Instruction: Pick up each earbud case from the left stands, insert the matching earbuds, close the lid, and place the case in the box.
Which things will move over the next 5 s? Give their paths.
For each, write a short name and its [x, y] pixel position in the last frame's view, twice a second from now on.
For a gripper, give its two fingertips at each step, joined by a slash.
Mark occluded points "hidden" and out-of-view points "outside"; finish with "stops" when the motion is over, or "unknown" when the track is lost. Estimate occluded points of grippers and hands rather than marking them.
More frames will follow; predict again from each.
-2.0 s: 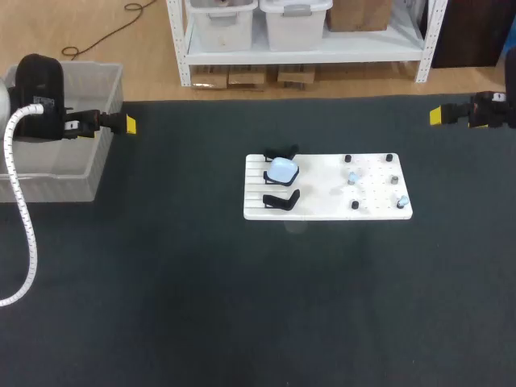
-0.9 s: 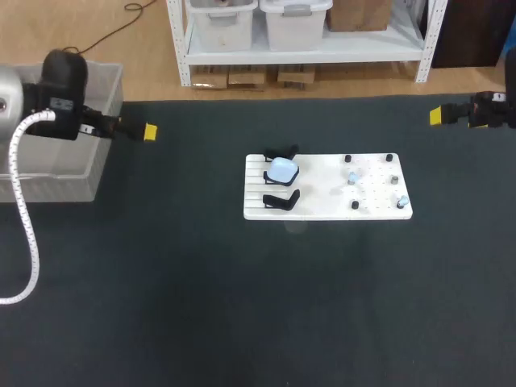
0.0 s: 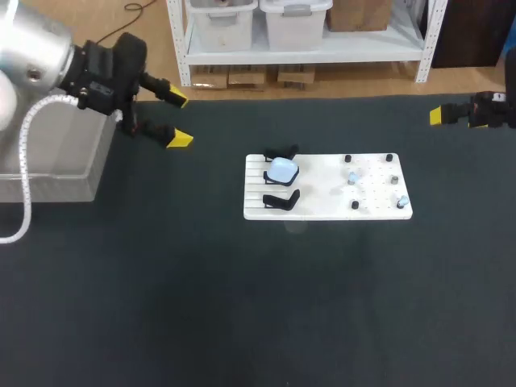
robot's left gripper: [183, 103]/[187, 139] [217, 118]/[213, 151] [241, 133]/[235, 164] [244, 140]/[238, 170] [251, 149]/[243, 181] [257, 152]/[254, 182] [266, 151]/[262, 178] [272, 158]/[270, 179] [276, 160]/[275, 178] [279, 164]/[278, 179] [280, 169]/[280, 179]

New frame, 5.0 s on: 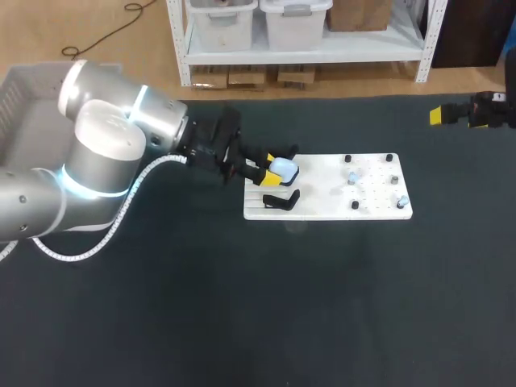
light blue earbud case: [282, 170] [282, 165] [276, 148] [275, 145] [274, 146] [276, 149] [276, 153] [279, 157] stops
robot's left gripper: [280, 169]/[280, 179] [280, 170]/[279, 177] [274, 144]/[273, 153] [273, 144]/[272, 153] [272, 145]/[272, 154] [277, 146]/[277, 156] [276, 154]/[276, 163] [280, 158]/[279, 167] stops
robot's right gripper: [433, 120]/[469, 123] [433, 120]/[469, 123] [433, 120]/[469, 123] [433, 120]/[469, 123] [433, 120]/[469, 123] [432, 121]/[468, 123] [395, 144]/[430, 143] [363, 157]/[396, 150] [334, 172]/[368, 158] [311, 173]/[346, 158] [295, 171]/[331, 156]

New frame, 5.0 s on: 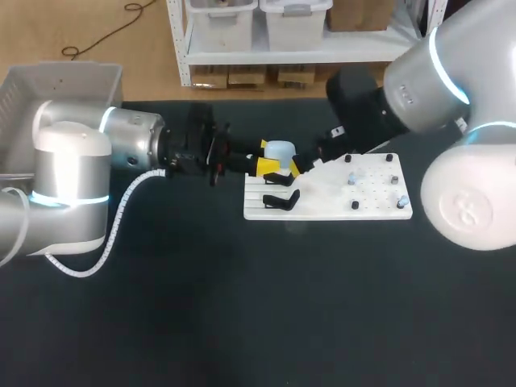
robot's right gripper: [295, 171]/[331, 156] [283, 164]/[320, 150] [281, 164]/[318, 150] [283, 160]/[320, 148] [285, 142]/[323, 131] [331, 125]/[370, 111] [387, 160]/[427, 136] [400, 193]/[441, 166] [395, 205]/[425, 186] [394, 211]/[421, 199] [398, 208]/[416, 200]

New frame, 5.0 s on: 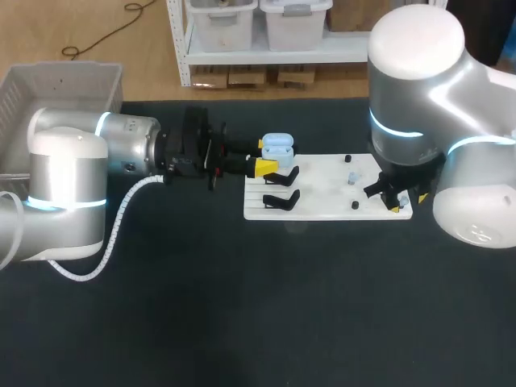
light blue earbud case: [277, 152] [277, 152] [277, 152] [277, 152] [277, 152] [277, 152] [278, 152] [279, 158] [282, 160] [284, 161] [287, 162]
light blue earbud: [403, 201] [404, 200] [405, 199] [402, 187] [389, 164] [362, 148] [339, 143] [320, 143] [310, 146] [302, 149] [294, 153]
robot's left gripper: [278, 153]/[277, 163] [278, 153]/[277, 163] [278, 153]/[277, 163] [278, 153]/[277, 163] [278, 153]/[277, 163] [278, 153]/[277, 163] [279, 154]/[277, 164] [280, 161]/[279, 171] [284, 162]/[283, 173] stops
robot's right gripper: [398, 208]/[416, 200] [400, 206]/[414, 199] [404, 205]/[412, 201] [406, 199]/[414, 195] [391, 167]/[401, 166] [354, 149]/[364, 147] [337, 145]/[347, 143] [319, 145]/[329, 146] [306, 150]/[315, 151] [303, 148]/[312, 149] [295, 153]/[304, 154]

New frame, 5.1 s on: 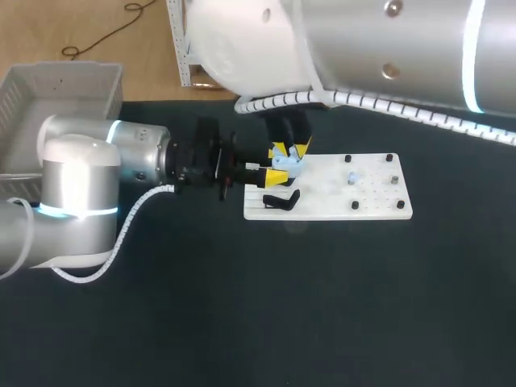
light blue earbud case: [287, 162] [287, 162] [287, 162] [287, 162] [288, 162] [288, 162] [288, 162] [288, 162] [286, 162] [275, 164] [266, 165]
light blue earbud: [293, 153] [293, 156] [290, 156] [291, 156] [294, 159] [294, 161] [294, 161] [294, 161] [292, 162] [282, 164] [273, 165]
robot's left gripper: [288, 163]/[287, 174] [288, 164]/[287, 174] [288, 164]/[287, 174] [288, 164]/[287, 174] [288, 164]/[287, 174] [288, 163]/[287, 173] [288, 164]/[287, 174] [288, 164]/[287, 174] [288, 164]/[287, 174] [280, 166]/[279, 176] [266, 168]/[265, 178]
robot's right gripper: [294, 155]/[303, 156] [295, 157]/[303, 159] [292, 158]/[299, 160] [293, 157]/[300, 159] [296, 158]/[303, 160] [284, 154]/[306, 159] [307, 137]/[331, 141] [347, 147]/[374, 150] [355, 160]/[379, 167] [348, 169]/[371, 175] [345, 173]/[366, 179]

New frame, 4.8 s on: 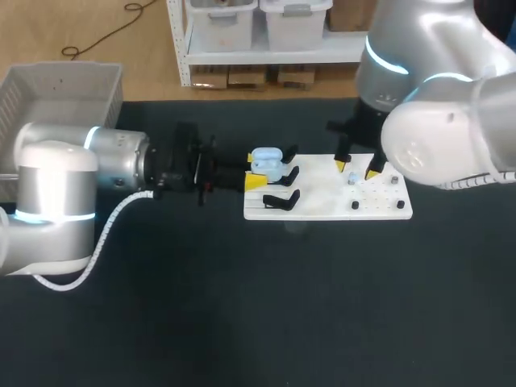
light blue earbud: [353, 177] [353, 177] [353, 177] [353, 177] [353, 175] [352, 162] [340, 136] [304, 137] [273, 149] [267, 152] [265, 153]
robot's right gripper: [345, 171]/[367, 177] [345, 175]/[364, 180] [347, 175]/[364, 180] [348, 177]/[362, 181] [351, 179]/[359, 181] [351, 166]/[359, 169] [338, 135]/[347, 138] [301, 135]/[311, 136] [266, 152]/[276, 152] [261, 153]/[270, 152] [262, 153]/[272, 152]

